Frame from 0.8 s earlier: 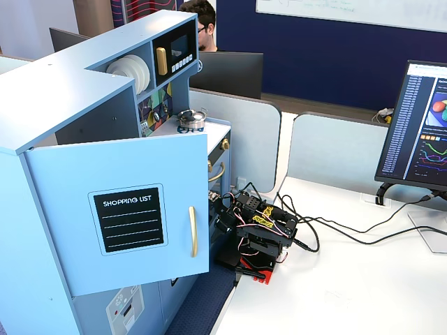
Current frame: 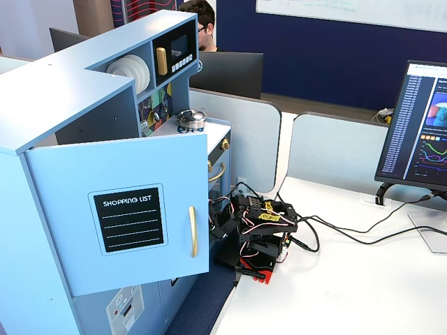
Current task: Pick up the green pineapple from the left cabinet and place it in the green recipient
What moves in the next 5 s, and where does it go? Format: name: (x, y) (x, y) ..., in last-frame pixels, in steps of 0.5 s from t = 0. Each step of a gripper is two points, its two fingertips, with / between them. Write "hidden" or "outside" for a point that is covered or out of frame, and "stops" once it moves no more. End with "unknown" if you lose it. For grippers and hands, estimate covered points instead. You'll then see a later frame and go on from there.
black robot gripper: (189, 235)/(188, 238) (180, 227)/(179, 232) (171, 219)/(169, 227) (156, 211)/(151, 225) (144, 209)/(138, 225) (136, 210)/(130, 225) (129, 211)/(125, 222) (139, 209)/(136, 218) (171, 199)/(169, 208) (175, 159)/(172, 168) (156, 135)/(152, 143)

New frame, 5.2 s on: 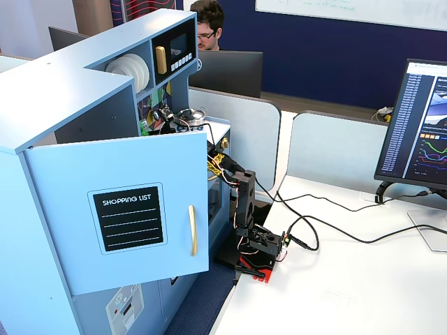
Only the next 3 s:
black robot gripper: (147, 128)/(142, 135) (147, 127)/(139, 140) (175, 147)/(167, 158) (188, 211)/(186, 216) (192, 226)/(191, 229) (194, 232)/(193, 234) (194, 232)/(193, 234)

